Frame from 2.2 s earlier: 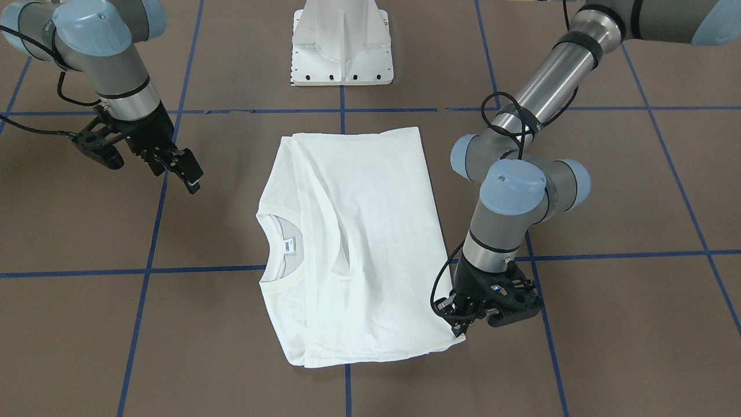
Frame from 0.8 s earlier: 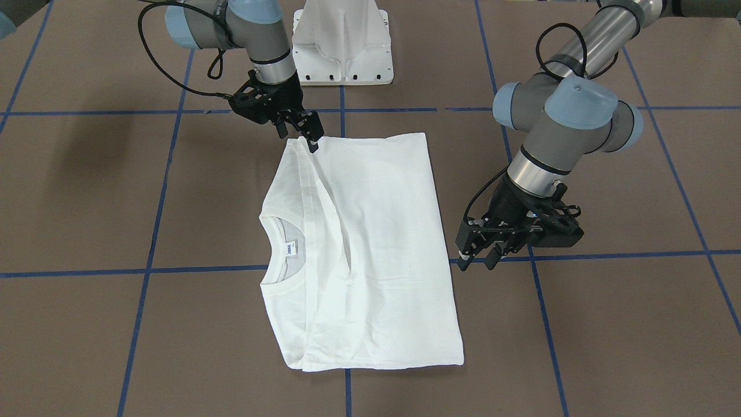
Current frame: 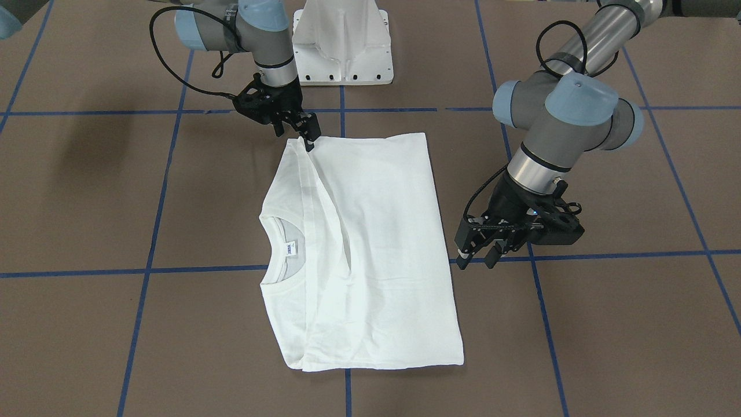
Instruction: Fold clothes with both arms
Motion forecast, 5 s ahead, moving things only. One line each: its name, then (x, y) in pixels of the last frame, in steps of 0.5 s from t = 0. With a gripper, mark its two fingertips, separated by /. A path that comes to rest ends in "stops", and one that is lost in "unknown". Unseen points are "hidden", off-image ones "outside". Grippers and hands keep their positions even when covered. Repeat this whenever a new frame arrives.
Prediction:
white T-shirt: (358, 253) (358, 253) (358, 253) (356, 248) (354, 243) (352, 239) (352, 239) (352, 238) (351, 232) (344, 202) (342, 192)
robot's left gripper: (486, 266)/(461, 267) (491, 260)/(465, 261) (496, 249)/(470, 249) (437, 198)/(415, 201) (414, 129)/(393, 134) (421, 126)/(399, 133) (423, 132)/(404, 139) (422, 135)/(410, 140) (411, 132)/(410, 132) (393, 98)/(392, 98) (382, 55)/(381, 55)
robot's right gripper: (309, 151)/(281, 138) (303, 152)/(289, 145) (299, 147)/(297, 146) (298, 132)/(295, 131) (296, 128)/(294, 127) (295, 127)/(293, 126) (296, 127)/(294, 126) (296, 126)/(294, 125) (296, 125)/(294, 124) (291, 103)/(289, 102) (279, 72)/(278, 71)

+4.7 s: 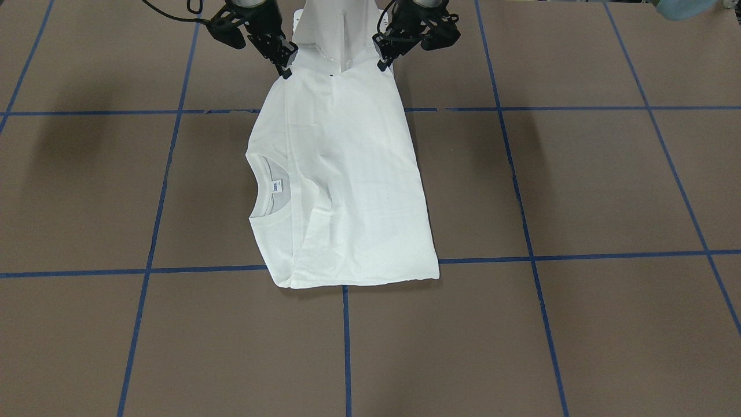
white T-shirt: (340, 188) (343, 196) (346, 206) (347, 218) (349, 231) stops
robot's left gripper: (383, 72)/(382, 72) (389, 77)/(388, 77) (417, 168)/(416, 168) (437, 242)/(436, 243) (481, 272)/(457, 276) (520, 248)/(483, 244) (619, 206)/(575, 191) outside/(698, 173) outside outside outside
robot's right gripper: (287, 80)/(286, 79) (282, 100)/(280, 99) (283, 191)/(280, 190) (287, 258)/(285, 256) (247, 313)/(221, 299) (137, 306)/(96, 290) outside outside outside outside outside

